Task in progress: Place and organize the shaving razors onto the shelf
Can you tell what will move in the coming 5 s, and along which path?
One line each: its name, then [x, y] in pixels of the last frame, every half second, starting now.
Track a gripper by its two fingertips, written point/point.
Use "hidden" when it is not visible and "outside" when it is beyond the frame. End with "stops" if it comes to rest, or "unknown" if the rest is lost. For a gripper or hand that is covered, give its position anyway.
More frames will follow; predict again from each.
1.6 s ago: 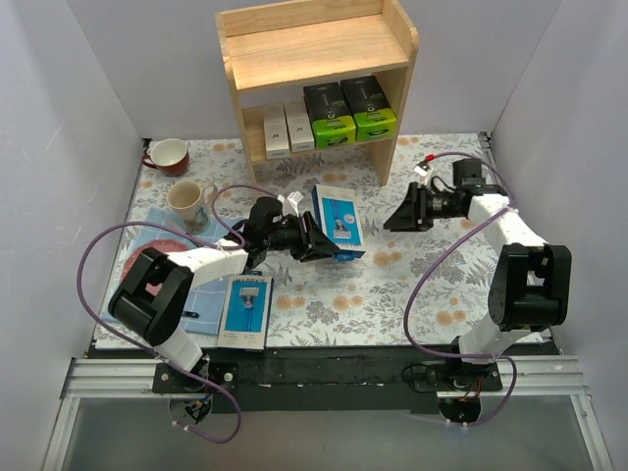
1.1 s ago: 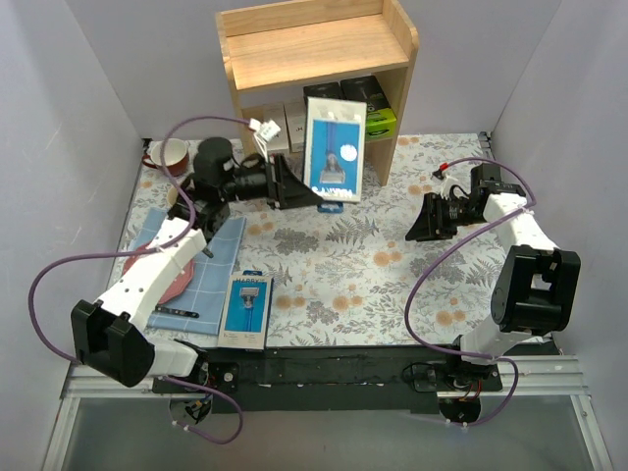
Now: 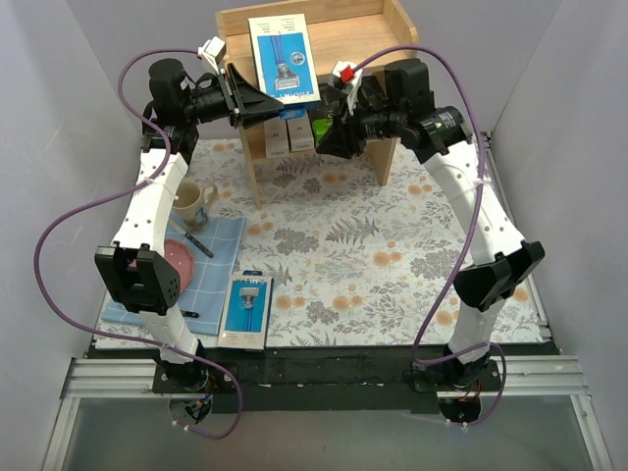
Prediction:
blue razor box with round sticker: [285, 62] [282, 61] [280, 60] [278, 56] [278, 51] stops
robot's left gripper: [280, 109]/[282, 103] [279, 114]/[282, 105] [277, 114]/[281, 103] [248, 124]/[254, 112] [244, 132]/[251, 124] [242, 140]/[250, 131] [241, 151]/[250, 142] [224, 164]/[240, 156] [222, 249]/[238, 238] [218, 256]/[235, 244] [215, 255]/[231, 242]
robot's right gripper: [316, 149]/[319, 143] [288, 139]/[291, 134] [290, 109]/[294, 104] [285, 101]/[290, 96] [287, 89]/[291, 85] [286, 90]/[290, 86] [287, 80]/[290, 76] [292, 171]/[300, 159] [282, 270]/[289, 258] [263, 275]/[270, 269] [257, 275]/[263, 272]

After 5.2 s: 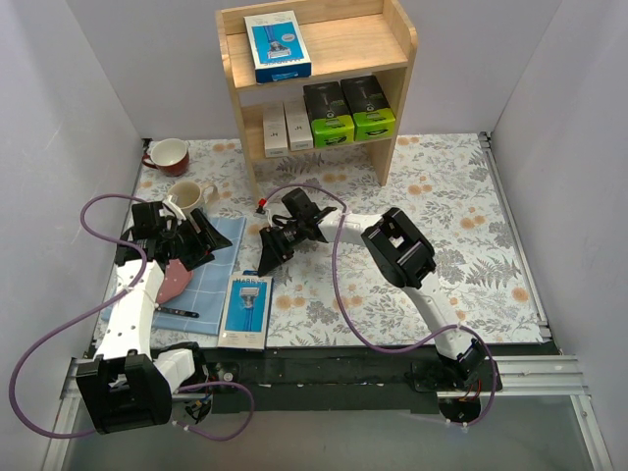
blue razor box: [245, 312] [246, 311] [247, 311] [270, 288] [300, 269] [293, 272] [295, 272] [297, 270] [299, 268] [297, 267] [293, 265]
robot's left gripper: [214, 256]/[230, 242] [212, 256]/[228, 242] [210, 255]/[226, 242] [227, 252]/[233, 246] [285, 275]/[286, 274] [281, 299]/[294, 293] [266, 290]/[281, 280] [272, 278]/[285, 266] [271, 279]/[284, 265] stops
robot's right gripper: [258, 275]/[262, 272] [256, 274]/[258, 273] [257, 272]/[257, 272] [299, 244]/[299, 244] [330, 282]/[337, 281] [334, 249]/[341, 247] [311, 243]/[321, 240] [313, 264]/[323, 262] [333, 280]/[345, 280] [324, 288]/[334, 290] [321, 288]/[321, 288]

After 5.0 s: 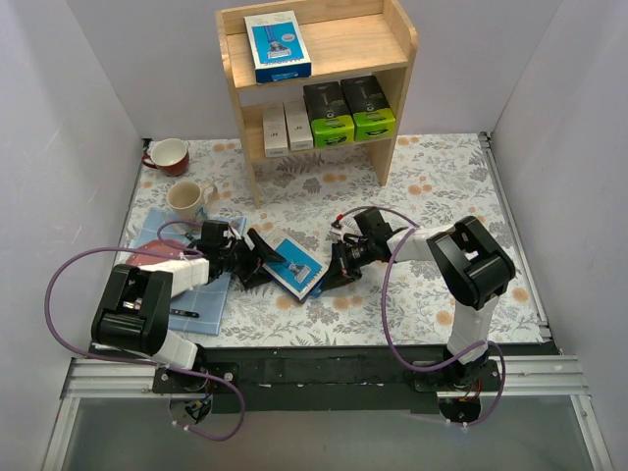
blue razor box: [292, 264] [289, 261] [291, 261] [293, 262] [293, 262] [291, 263] [289, 262] [301, 222] [325, 151] [340, 89] [343, 58]
robot's left gripper: [270, 278]/[284, 260] [276, 275]/[285, 258] [275, 268]/[279, 258] [275, 269]/[278, 259] [276, 269]/[279, 260] [276, 269]/[279, 258] [275, 272]/[279, 258] [243, 250]/[245, 234] [231, 227]/[235, 211] [231, 229]/[236, 213] [231, 237]/[237, 222]
robot's right gripper: [321, 287]/[321, 287] [311, 285]/[311, 285] [311, 282]/[316, 283] [319, 267]/[334, 277] [313, 267]/[327, 279] [310, 266]/[318, 274] [312, 266]/[317, 270] [317, 255]/[321, 257] [350, 175]/[353, 174] [372, 120]/[375, 120] [376, 89]/[379, 90]

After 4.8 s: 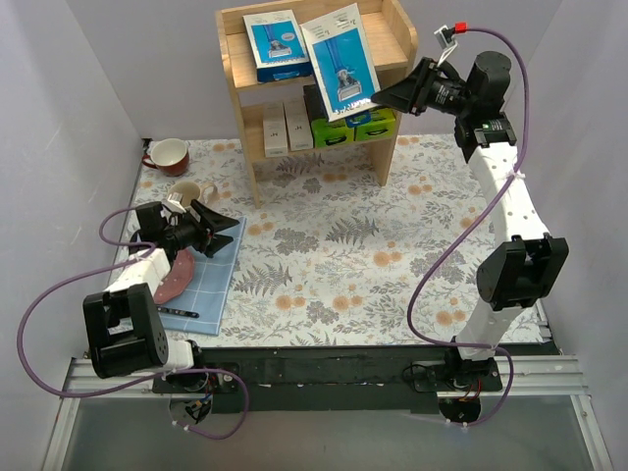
blue razor box: [341, 64] [347, 49] [353, 35] [350, 47] [351, 49] [353, 51] [353, 51] [353, 51] [345, 45] [344, 39] [344, 37]
robot's left gripper: [232, 237]/[238, 221] [229, 242]/[236, 227] [225, 248]/[233, 232] [225, 252]/[231, 235] [224, 251]/[231, 235] [225, 251]/[231, 234] [220, 244]/[226, 228] [216, 239]/[216, 238] [213, 245]/[214, 244] stops
robot's right gripper: [373, 95]/[377, 95] [376, 80]/[379, 82] [378, 67]/[383, 70] [381, 64]/[388, 69] [382, 62]/[390, 68] [384, 59]/[398, 68] [395, 94]/[395, 94] [367, 99]/[367, 99] [360, 76]/[360, 76] [358, 68]/[358, 68] [368, 60]/[368, 60]

